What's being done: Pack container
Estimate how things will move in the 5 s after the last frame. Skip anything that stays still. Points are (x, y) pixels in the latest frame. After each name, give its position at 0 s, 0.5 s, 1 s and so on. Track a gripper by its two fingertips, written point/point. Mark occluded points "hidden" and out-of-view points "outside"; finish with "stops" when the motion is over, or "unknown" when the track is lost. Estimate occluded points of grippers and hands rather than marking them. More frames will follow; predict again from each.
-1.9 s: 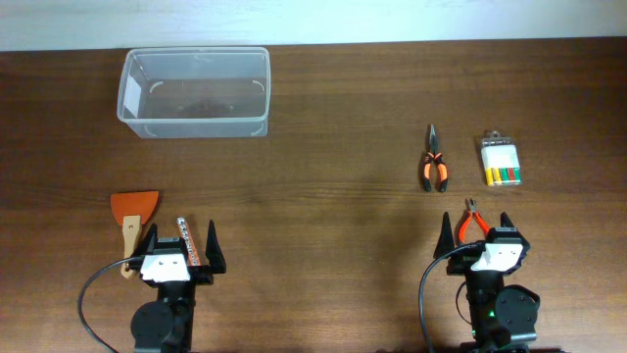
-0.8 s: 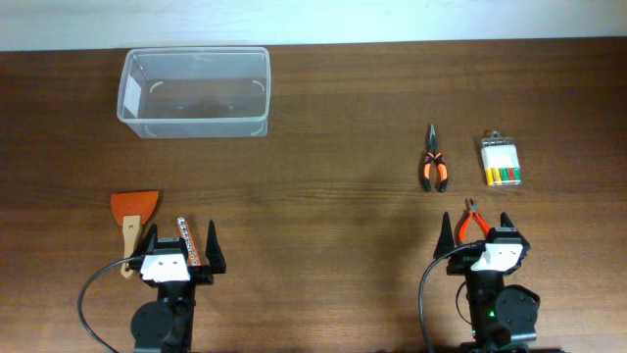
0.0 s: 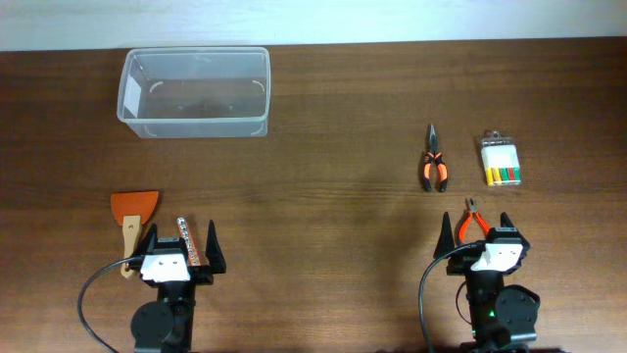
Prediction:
clear plastic container: (195, 92) (195, 92) (195, 92) (195, 92) (195, 92) (195, 92) (195, 92) (194, 95) (210, 108) (255, 128) (264, 129)
robot's left gripper: (156, 225)/(210, 222) (156, 225)/(210, 222) (160, 224)/(213, 222) (153, 188)/(212, 191) (180, 144)/(231, 144) (223, 61)/(226, 61) (244, 91)/(244, 91) (249, 112)/(249, 112) (279, 135)/(279, 135) (325, 153)/(325, 153) (318, 127)/(318, 127)
robot's right gripper: (447, 214)/(500, 215) (447, 214)/(500, 215) (438, 216)/(488, 215) (422, 220)/(469, 217) (430, 202)/(477, 201) (452, 188)/(453, 188) stops

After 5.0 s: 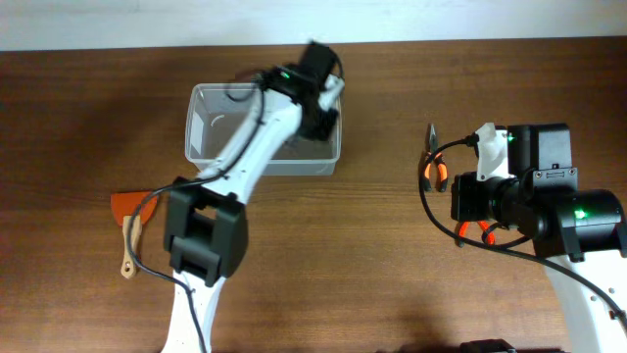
clear plastic container: (264, 129) (264, 129) (264, 129) (264, 129) (264, 129) (264, 129) (279, 136) (304, 147) (309, 149) stops
robot's left gripper: (318, 127)/(318, 127) (196, 70)/(196, 70) (175, 64)/(175, 64) (162, 168)/(162, 168) (156, 168)/(156, 168) (156, 168)/(156, 168) (156, 168)/(156, 168) (156, 166)/(156, 166) (189, 123)/(189, 123) (242, 149)/(242, 149) (255, 179)/(255, 179)
robot's right gripper: (453, 189)/(453, 189) (416, 174)/(416, 174) (354, 115)/(354, 115) (347, 100)/(347, 100) (331, 126)/(331, 126) (326, 151)/(326, 151) (349, 167)/(349, 167) (379, 170)/(379, 170) (367, 148)/(367, 147) (398, 96)/(398, 96) (444, 86)/(446, 86)

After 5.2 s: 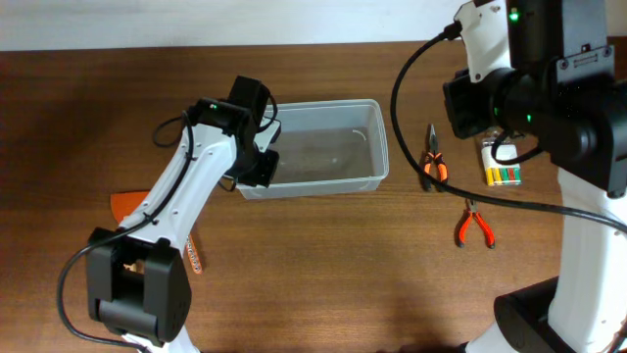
robot's left gripper: (258, 177)/(258, 177) (259, 184)/(259, 184) (255, 169)/(255, 169) (197, 130)/(197, 130) (130, 164)/(130, 164) (166, 205)/(166, 205) (170, 202)/(170, 202) stops
robot's right gripper: (452, 87)/(453, 86) (452, 87)/(453, 87) (451, 84)/(454, 82) (486, 84)/(499, 81) (515, 144)/(546, 146) (469, 165)/(518, 166) (441, 167)/(470, 165) (440, 165)/(467, 163) (436, 173)/(462, 171) (445, 174)/(455, 174) (448, 175)/(452, 174)

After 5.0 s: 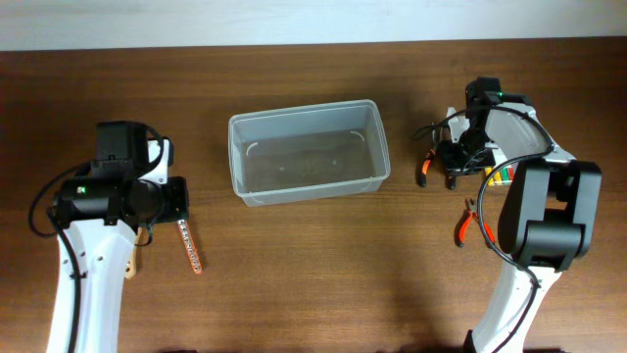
orange and black needle-nose pliers: (437, 159) (437, 158) (413, 120) (376, 108) (328, 150) (314, 166) (315, 178) stops
robot's right gripper: (448, 175)/(452, 174) (450, 177)/(450, 177) (469, 114)/(470, 114) (369, 113)/(369, 112) (338, 142)/(338, 142) (332, 155)/(332, 155) (333, 170)/(330, 161) (328, 135)/(328, 134) (383, 143)/(383, 143) (377, 162)/(377, 162) (379, 177)/(379, 177)

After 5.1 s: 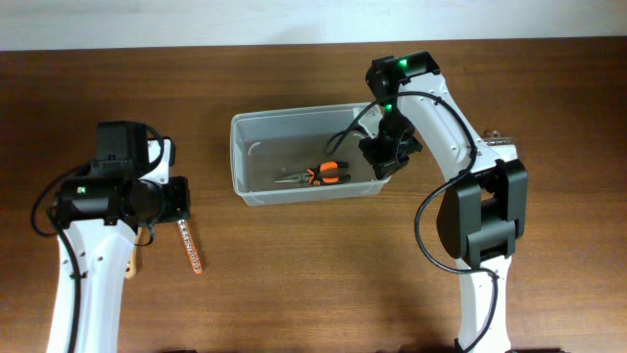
robot's right gripper: (380, 179)/(380, 179) (381, 182)/(382, 182) (383, 106)/(420, 89) (498, 127)/(561, 127) (524, 165)/(588, 169) (511, 147)/(561, 141) (494, 157)/(536, 148) (482, 168)/(521, 161) (484, 167)/(515, 162) (489, 166)/(510, 163) (490, 164)/(508, 162)

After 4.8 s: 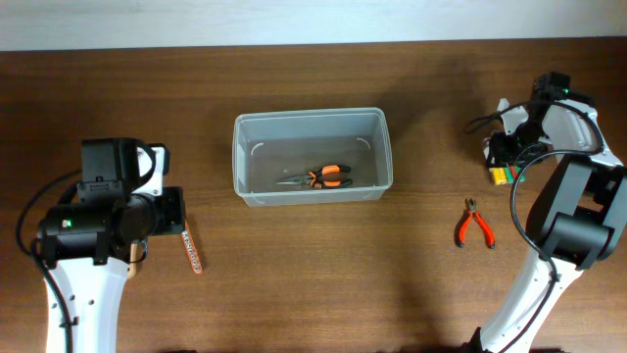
clear pack of colorful screwdrivers: (505, 159) (506, 148) (458, 107) (352, 111) (327, 158) (334, 154) (335, 149) (336, 153) stops
robot's right gripper: (490, 165)/(508, 162) (490, 160)/(508, 158) (457, 101)/(476, 94) (341, 128)/(348, 106) (324, 167)/(327, 148) (333, 164)/(337, 144) (334, 158)/(339, 137) (336, 166)/(342, 145) (336, 173)/(345, 140) (372, 130)/(399, 85) (522, 150)/(587, 159)

